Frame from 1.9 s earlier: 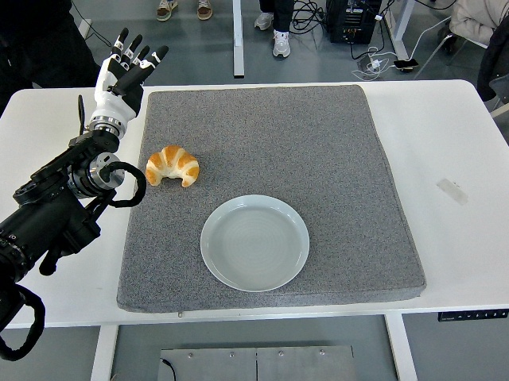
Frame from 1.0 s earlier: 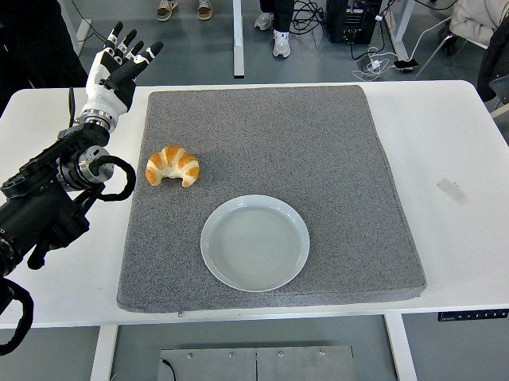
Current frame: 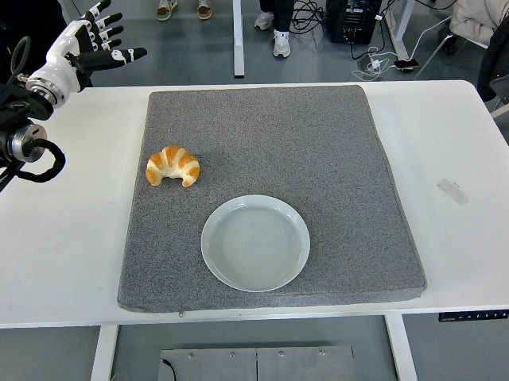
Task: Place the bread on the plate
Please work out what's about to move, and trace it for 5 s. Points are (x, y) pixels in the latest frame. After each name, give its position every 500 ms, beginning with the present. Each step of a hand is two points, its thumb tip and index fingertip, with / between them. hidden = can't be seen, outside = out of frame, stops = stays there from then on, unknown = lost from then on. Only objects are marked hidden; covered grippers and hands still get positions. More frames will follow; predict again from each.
croissant: (173, 165) (173, 165) (173, 165) (173, 165) (173, 165) (173, 165) (173, 165) (174, 163) (176, 167) (174, 160) (171, 121)
white and black robot hand: (145, 52)/(108, 2) (174, 111)/(166, 46) (177, 145)/(187, 77) (166, 165)/(186, 100) (166, 178)/(192, 115) (176, 182)/(200, 121) (180, 180)/(201, 127) (182, 176)/(202, 141) (184, 178)/(200, 157) (183, 171)/(199, 151) (181, 134)/(199, 113)

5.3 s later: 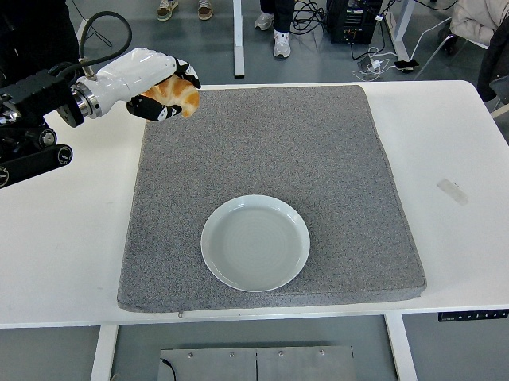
croissant: (169, 94) (207, 105) (239, 133) (254, 162) (258, 195) (255, 219) (251, 232) (248, 237) stops
white and black robot hand: (181, 110)/(199, 87) (217, 119)/(239, 95) (247, 148)/(272, 128) (260, 177)/(288, 161) (262, 208)/(291, 196) (259, 229)/(288, 220) (255, 242)/(284, 235) (252, 247)/(280, 240) (247, 251)/(283, 238) (237, 257)/(301, 224) (244, 198)/(289, 137)

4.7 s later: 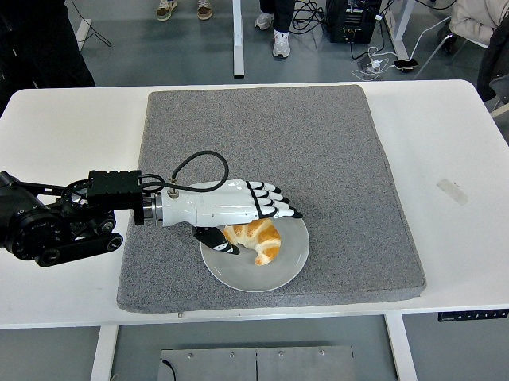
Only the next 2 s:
white and black robot hand: (239, 252)/(301, 216) (247, 168)/(283, 93) (212, 67)/(174, 1) (171, 54)/(128, 1) (153, 49)/(110, 18)

